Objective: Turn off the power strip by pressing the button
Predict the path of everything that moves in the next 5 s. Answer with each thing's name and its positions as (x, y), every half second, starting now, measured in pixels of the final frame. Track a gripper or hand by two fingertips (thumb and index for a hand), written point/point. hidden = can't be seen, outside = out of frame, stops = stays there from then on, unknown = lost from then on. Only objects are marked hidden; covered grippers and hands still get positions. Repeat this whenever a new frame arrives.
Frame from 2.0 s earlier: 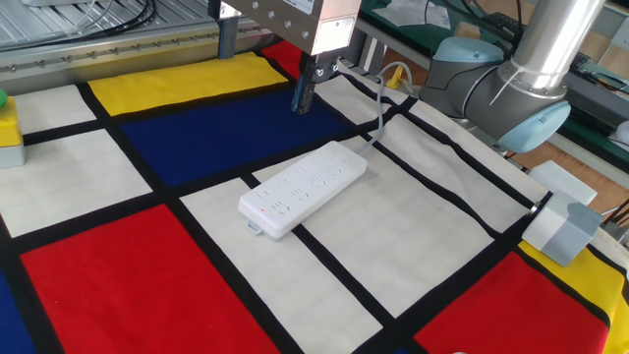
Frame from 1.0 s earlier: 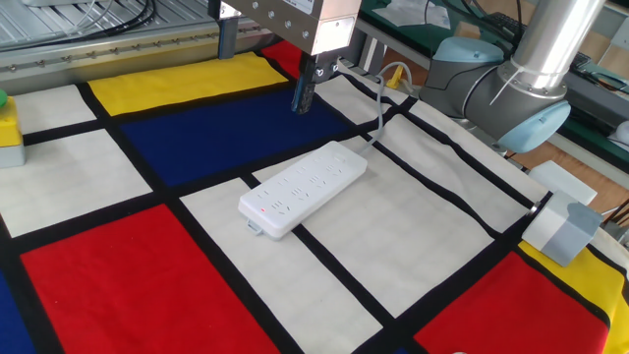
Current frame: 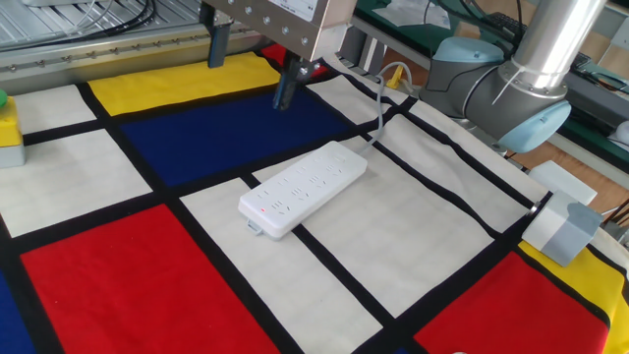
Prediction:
gripper: (250, 85)/(245, 81) (255, 88)/(249, 85) (254, 95)/(249, 92) (250, 97)/(245, 94) (252, 99)/(246, 96) (260, 105)/(254, 102) (268, 108)/(262, 106) (301, 118)/(295, 116) (307, 120)/(301, 118) (292, 119)/(287, 117) (288, 118)/(282, 116)

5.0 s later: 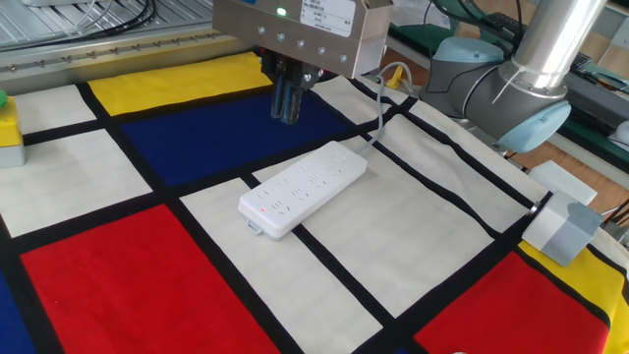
gripper: (288, 118)/(282, 116) (285, 117)/(279, 115) (280, 120)/(274, 117) (280, 119)/(274, 116) (264, 117)/(258, 115) (256, 122)/(249, 119) (266, 127)/(260, 124) (311, 145)/(305, 142) (328, 150)/(323, 148) (336, 148)/(331, 146) (356, 153)/(350, 151)

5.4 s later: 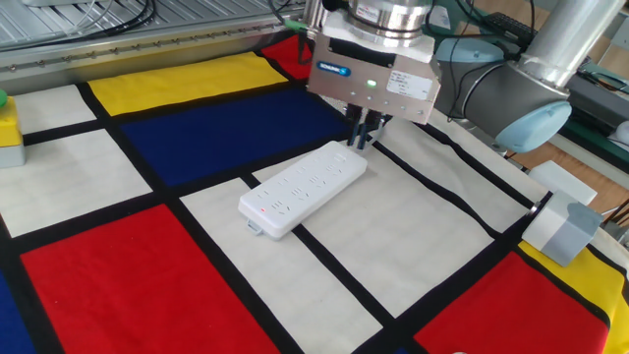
gripper: (357, 146)/(353, 145) (370, 150)/(366, 149) (360, 153)/(355, 152) (366, 154)/(361, 154) (361, 148)/(356, 148) (360, 147)/(356, 147) (353, 138)/(350, 140) (342, 140)/(338, 140) (331, 142)/(327, 142) (329, 147)/(325, 146) (346, 145)/(342, 146)

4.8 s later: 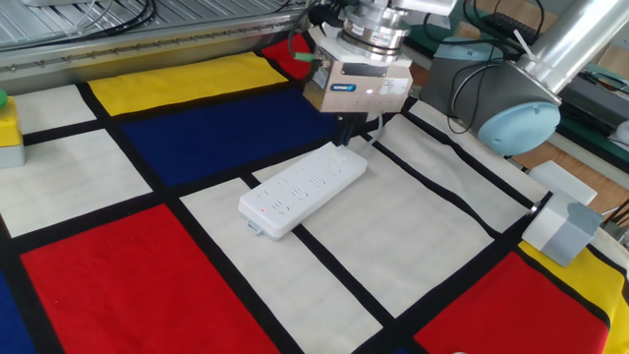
gripper: (340, 146)/(336, 146) (345, 144)/(342, 145) (352, 147)/(348, 148) (348, 153)/(344, 154) (352, 153)/(348, 154) (350, 154)/(346, 155) (342, 147)/(338, 148) (327, 144)/(323, 143) (304, 131)/(299, 129) (295, 130)/(290, 128) (273, 120)/(269, 118)

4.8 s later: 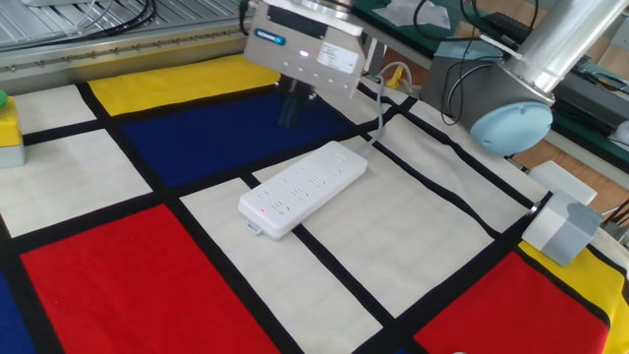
human hand: outside outside outside outside outside outside outside outside (206, 140)/(203, 131) (230, 110)/(241, 125) (230, 111)/(232, 111)
gripper: (284, 126)/(279, 124) (270, 117)/(266, 115) (282, 123)/(278, 120) (278, 123)/(274, 121) (269, 121)/(265, 118) (269, 123)/(265, 120) (276, 132)/(272, 129) (264, 130)/(260, 128) (250, 113)/(246, 110) (230, 112)/(226, 109) (219, 121)/(215, 118)

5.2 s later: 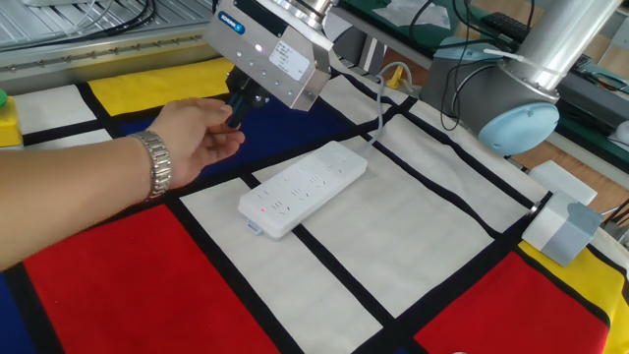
human hand: (230, 111)/(228, 105) (230, 113)/(222, 105) (235, 122)/(223, 104) (238, 125)/(224, 108) (237, 125)/(226, 118) (233, 128)/(230, 125) (229, 126)/(227, 123) (227, 135)/(231, 126) (217, 166)/(215, 152) (142, 220)/(134, 205) (71, 258)/(65, 241)
gripper: (220, 121)/(216, 118) (221, 123)/(217, 120) (220, 125)/(216, 122) (219, 127)/(216, 124) (227, 131)/(223, 128) (232, 136)/(228, 132) (228, 133)/(225, 129) (229, 138)/(225, 135) (246, 136)/(242, 133) (285, 123)/(281, 120) (314, 119)/(309, 117)

